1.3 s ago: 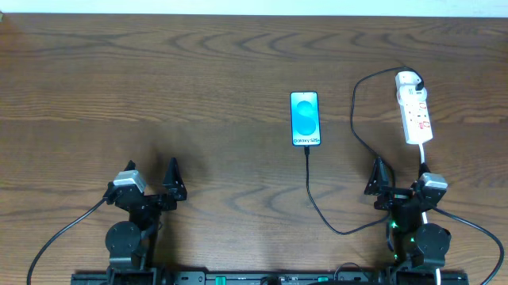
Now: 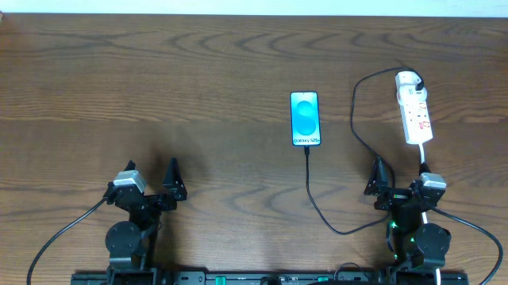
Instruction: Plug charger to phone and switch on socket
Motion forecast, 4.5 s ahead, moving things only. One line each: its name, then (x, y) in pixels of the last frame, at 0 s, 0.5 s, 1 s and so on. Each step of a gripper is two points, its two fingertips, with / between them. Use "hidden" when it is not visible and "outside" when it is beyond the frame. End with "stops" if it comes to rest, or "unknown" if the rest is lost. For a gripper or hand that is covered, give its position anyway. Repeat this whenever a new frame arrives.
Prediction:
robot's left gripper: (135, 165)/(173, 160) (135, 165)/(173, 160) (131, 165)/(170, 160) (120, 166)/(161, 160) (125, 164)/(167, 161) stops

